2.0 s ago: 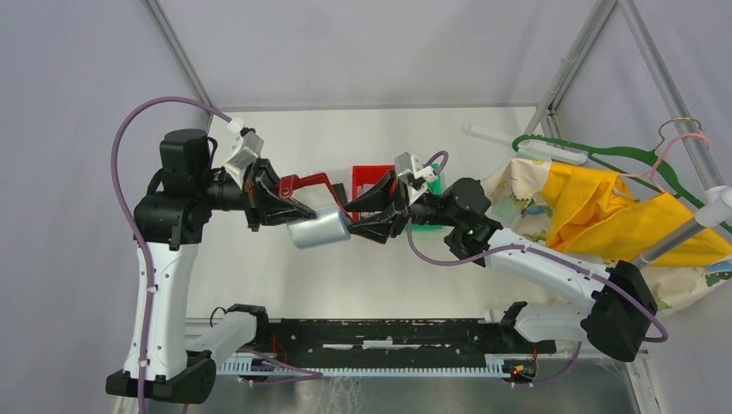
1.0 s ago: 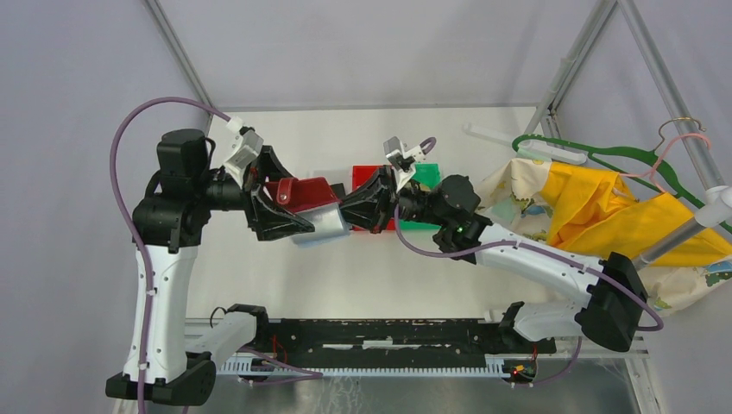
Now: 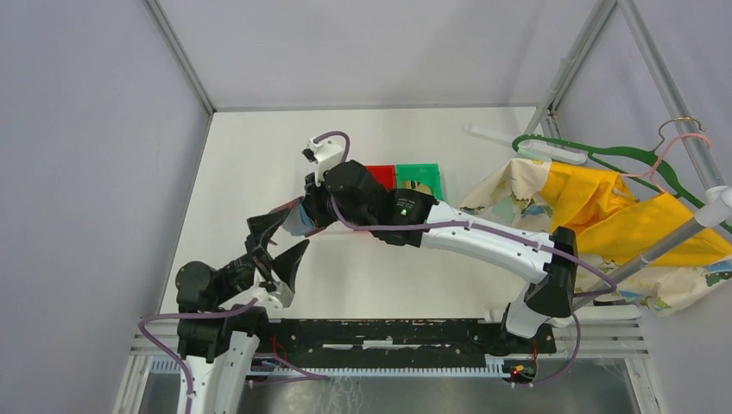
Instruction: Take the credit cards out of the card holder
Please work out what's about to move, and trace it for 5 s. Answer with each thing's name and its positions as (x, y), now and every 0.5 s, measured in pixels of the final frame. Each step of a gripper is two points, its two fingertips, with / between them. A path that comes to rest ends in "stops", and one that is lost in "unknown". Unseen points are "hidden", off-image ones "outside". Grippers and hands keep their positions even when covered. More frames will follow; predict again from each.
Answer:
red card holder: (299, 217) (293, 217) (287, 217) (283, 220) (278, 223) (278, 223) (278, 222) (278, 214) (282, 209) (294, 216) (308, 226)
robot's left gripper: (290, 209)/(308, 237) (278, 193)/(300, 220) (279, 197)/(299, 228) (280, 199)/(300, 232) (281, 201)/(301, 234) (283, 199)/(300, 236) (278, 199)/(297, 233) (274, 197)/(293, 226) (257, 185)/(281, 209) (270, 193)/(279, 204) (296, 211)/(297, 213)
robot's right gripper: (303, 203)/(303, 203) (285, 195)/(285, 195) (299, 202)/(299, 202) (297, 206)/(297, 206) (289, 207)/(289, 207) (289, 208)/(289, 208) (289, 208)/(289, 208) (286, 205)/(286, 205) (287, 201)/(287, 201) (295, 210)/(295, 210) (309, 225)/(309, 224)

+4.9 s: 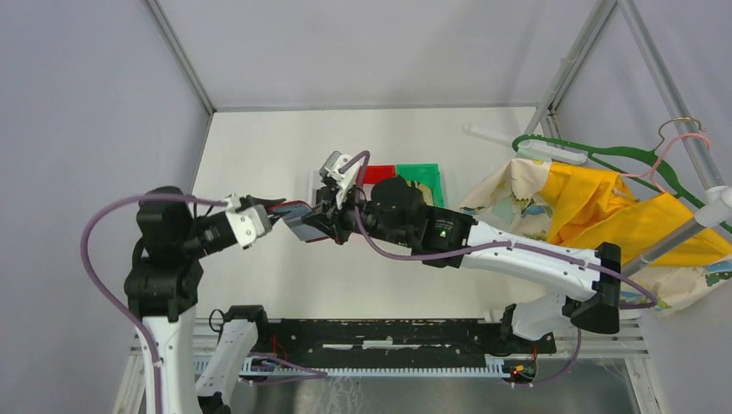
red card holder: (303, 221) (311, 237) (314, 251) (317, 253) (321, 254) (322, 248) (323, 241) (322, 237) (322, 238) (321, 237) (317, 225)
black credit card: hidden hidden (293, 236) (294, 238) (297, 241) (299, 235) (300, 228) (299, 224) (298, 227) (300, 229) (300, 218)
robot's left gripper: (286, 199)/(290, 207) (303, 227)/(303, 229) (300, 235)/(300, 237) (298, 234)/(299, 238) (299, 224)/(304, 254) (306, 235)/(308, 245) (307, 232)/(307, 235) (306, 232)/(306, 234) (304, 222)/(306, 236) (306, 223)/(306, 223) (304, 203)/(304, 203)
robot's right gripper: (303, 217)/(303, 216) (316, 239)/(316, 211) (308, 237)/(302, 205) (299, 231)/(299, 229) (311, 231)/(311, 231) (315, 228)/(315, 228) (321, 228)/(316, 207) (315, 227)/(308, 204) (310, 219)/(310, 219) (316, 222)/(311, 207) (349, 207)/(346, 173)

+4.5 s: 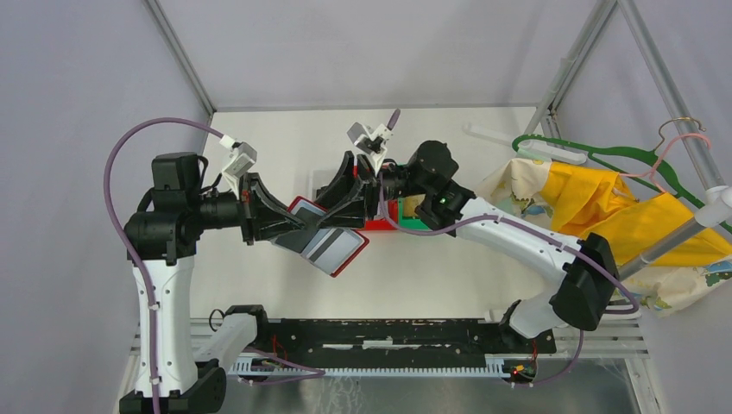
red card holder: (321, 237) (317, 225) (312, 212) (307, 201) (306, 197) (307, 195) (313, 210) (320, 229) stops
black credit card: (300, 229) (300, 218) (300, 207) (299, 197) (298, 195) (296, 194) (297, 208) (300, 226) (300, 230) stops
robot's left gripper: (306, 223)/(306, 223) (304, 203)/(304, 203) (304, 194)/(304, 194) (304, 191)/(304, 191) (302, 189)/(303, 189) (300, 188)/(301, 188) (299, 190)/(300, 191) (305, 217)/(305, 217) stops
robot's right gripper: (316, 222)/(311, 206) (349, 208)/(346, 174) (320, 219)/(320, 208) (309, 214)/(308, 208) (306, 208)/(305, 205) (305, 206)/(305, 199) (309, 205)/(315, 185) (315, 198)/(320, 162) (326, 210)/(323, 178) (333, 229)/(324, 193) (314, 228)/(312, 221)

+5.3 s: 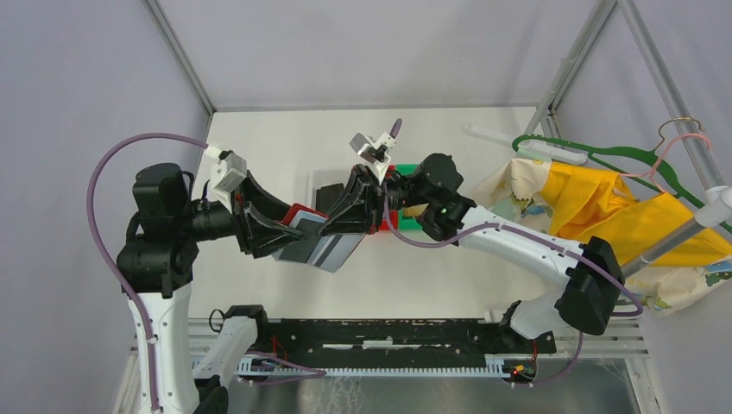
red card holder: (319, 237) (324, 232) (324, 224) (318, 207) (316, 199) stops
black credit card: (301, 240) (306, 236) (310, 227) (307, 210) (305, 202) (305, 199) (303, 195) (303, 197) (304, 197) (310, 198) (313, 201)
robot's left gripper: (302, 212)/(306, 232) (308, 227)/(307, 240) (308, 229)/(308, 230) (302, 207)/(303, 209) (302, 199)/(302, 201) (303, 200)/(304, 201) (303, 195)/(303, 197) (306, 201)/(307, 205) (307, 208)/(308, 213) stops
robot's right gripper: (317, 230)/(317, 230) (322, 226)/(322, 226) (331, 224)/(323, 201) (366, 194)/(367, 169) (332, 220)/(330, 205) (317, 218)/(314, 207) (318, 211)/(311, 204) (316, 213)/(309, 206) (312, 202)/(312, 202) (322, 204)/(322, 204) (325, 203)/(324, 201)

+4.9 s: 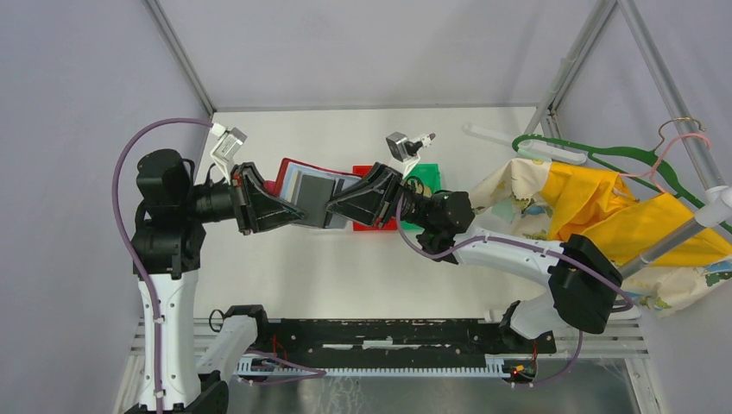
black credit card: (312, 200) (319, 203) (321, 205) (328, 203) (344, 200) (376, 194) (388, 194) (347, 184) (342, 192) (338, 194) (334, 195)
robot's left gripper: (307, 212)/(307, 214) (307, 214)/(307, 216) (307, 214)/(307, 215) (306, 214)/(306, 215) (307, 203)/(307, 204) (306, 195)/(306, 196) (298, 196)/(299, 197) (300, 205)/(300, 206) (303, 210)/(304, 211) (302, 212)/(303, 213) (301, 220)/(302, 221)
robot's right gripper: (326, 204)/(324, 201) (330, 206)/(330, 206) (335, 207)/(335, 207) (331, 205)/(329, 203) (352, 198)/(352, 198) (386, 188)/(386, 188) (400, 196)/(400, 196) (348, 181)/(348, 181) (337, 192)/(337, 192) (333, 185)/(339, 184) (331, 179)/(350, 172)

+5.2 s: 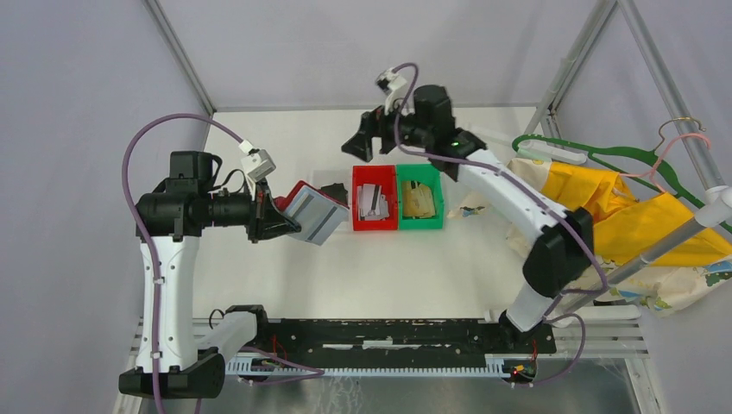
red card holder: (313, 213) (311, 218) (310, 221) (317, 212) (323, 204) (321, 200) (319, 196) (316, 202) (315, 208) (312, 201) (308, 194)
robot's left gripper: (300, 225)/(301, 227) (300, 232)/(301, 233) (301, 237)/(302, 239) (301, 224)/(307, 257) (306, 234)/(307, 246) (309, 236)/(308, 246) (309, 234)/(309, 235) (306, 237)/(306, 238) (305, 236)/(305, 237) (308, 218)/(310, 241) (307, 212)/(307, 223)
robot's right gripper: (342, 149)/(362, 133) (338, 217)/(332, 180) (311, 233)/(308, 221) (314, 213)/(314, 213) (324, 200)/(324, 199) (315, 195)/(315, 195) (318, 201)/(317, 193) (322, 200)/(321, 188) (317, 202)/(316, 201) (323, 189)/(322, 189) (328, 192)/(328, 192)

